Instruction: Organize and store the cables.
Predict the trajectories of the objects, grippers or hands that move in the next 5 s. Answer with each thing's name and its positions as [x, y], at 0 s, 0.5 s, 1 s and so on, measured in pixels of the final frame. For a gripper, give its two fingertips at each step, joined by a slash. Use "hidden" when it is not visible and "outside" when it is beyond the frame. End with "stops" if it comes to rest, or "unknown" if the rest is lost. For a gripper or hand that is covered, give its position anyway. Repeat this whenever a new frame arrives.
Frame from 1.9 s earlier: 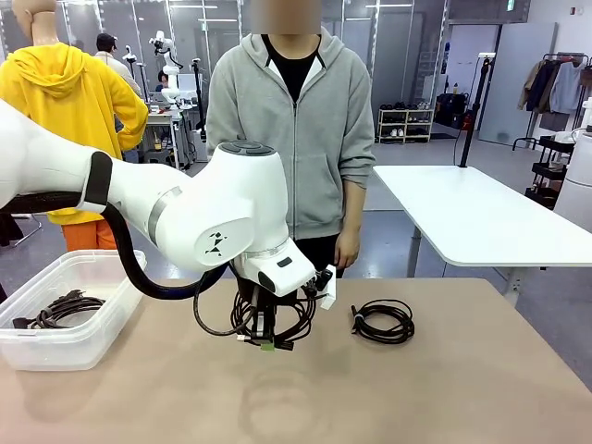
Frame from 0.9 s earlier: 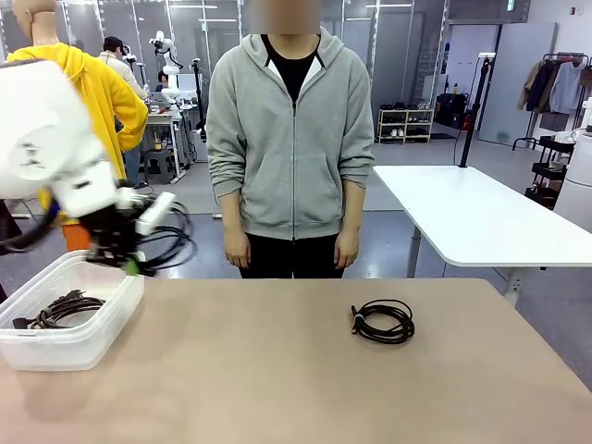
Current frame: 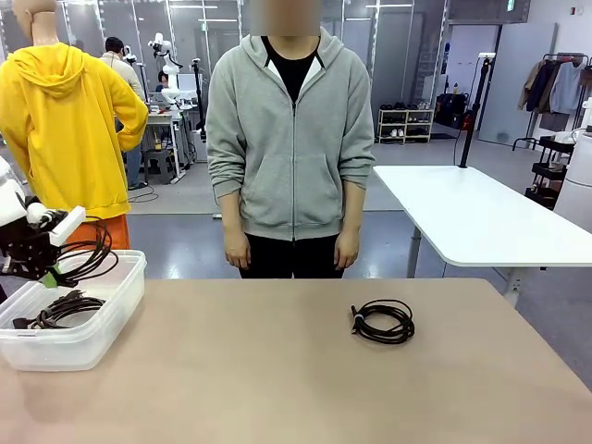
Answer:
coiled black cable: [81, 252] [75, 287] [74, 296] [73, 306] stops
robot's left gripper: [53, 286]/[57, 282] [56, 312]/[59, 307] [54, 324]/[66, 305] [51, 315]/[66, 291] [48, 317]/[65, 288] [49, 317]/[65, 289] [49, 317]/[65, 289] [63, 272]/[73, 243] [21, 252]/[23, 224] outside outside

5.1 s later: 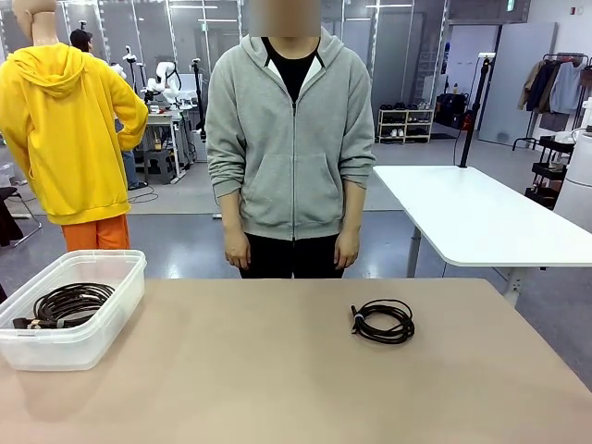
robot's right gripper: outside outside [534, 267]/[551, 296] [429, 259]/[422, 280] [410, 268]/[401, 287] [408, 272]/[394, 288] [386, 283]/[358, 290] [385, 302]/[352, 305] [374, 316]/[341, 319] [366, 324]/[345, 325] [362, 321]/[352, 322]

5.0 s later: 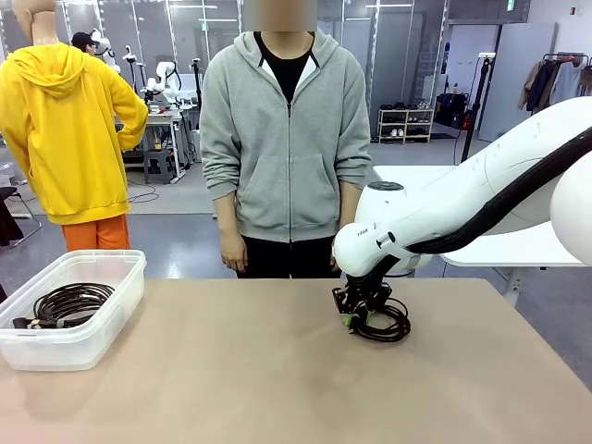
coiled black cable: [380, 320] [379, 314] [377, 314] [378, 310] [382, 294] [387, 277] [340, 290] [280, 310] [265, 329] [262, 339] [262, 339]
robot's right gripper: [362, 321]/[352, 322] [359, 321]/[353, 322] [358, 321]/[353, 322] [358, 321]/[353, 322] [364, 290]/[358, 291] [367, 278]/[360, 278] [300, 296]/[293, 297] [247, 314]/[240, 315] [241, 335]/[233, 336] [258, 323]/[218, 325] [269, 290]/[228, 291]

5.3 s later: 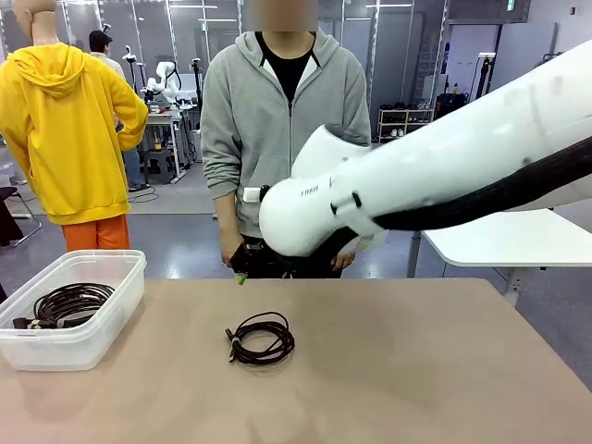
robot's left gripper: outside outside outside outside outside [16, 240]/[40, 214] [150, 260]/[157, 242] [208, 285]/[208, 264] [234, 291]/[234, 270] [232, 289]/[232, 268] [234, 305]/[233, 281]
robot's right gripper: [277, 275]/[238, 278] [316, 221]/[292, 227] [451, 270]/[448, 282] [470, 280]/[468, 297] [470, 272]/[470, 290] [561, 274]/[583, 306] outside stops

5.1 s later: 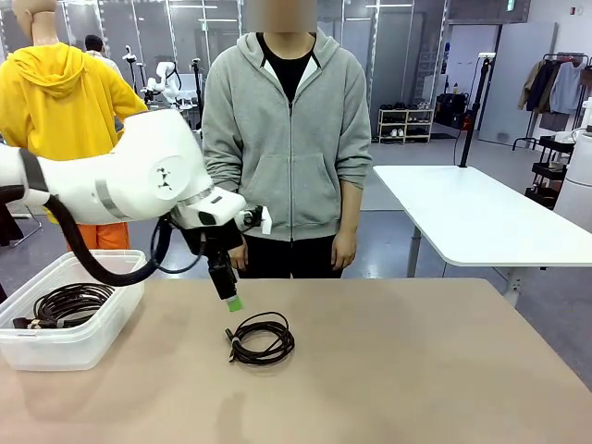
coiled black cable: [262, 339] [262, 339] [262, 339] [262, 339] [262, 339] [262, 339] [262, 339] [261, 341] [256, 336] [237, 304] [218, 272]
robot's left gripper: [236, 307]/[233, 282] [246, 314]/[231, 290] [247, 308]/[222, 291] [260, 307]/[220, 307] [246, 328]/[205, 328] [253, 333]/[213, 337] [240, 346]/[227, 346] [235, 344]/[233, 344] [238, 343]/[232, 344] [237, 295]/[231, 295] [204, 262]/[198, 262]

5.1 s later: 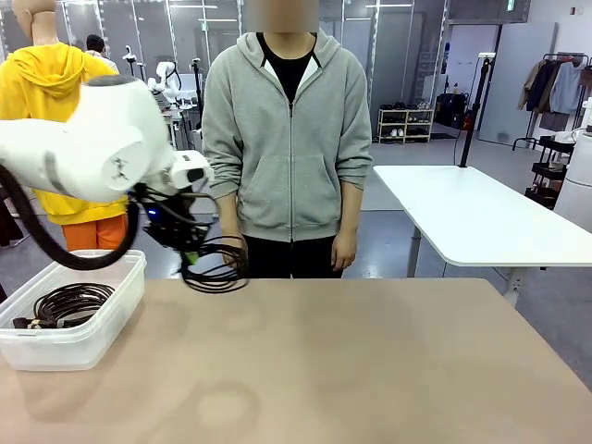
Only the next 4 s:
coiled black cable: [215, 265] [75, 275] [34, 289] [69, 300] [72, 306] stops
robot's left gripper: [190, 259]/[185, 258] [57, 266]/[53, 265] [21, 281]/[17, 280] [59, 297]/[45, 293] [60, 285]/[40, 281] [66, 279]/[36, 273] stops

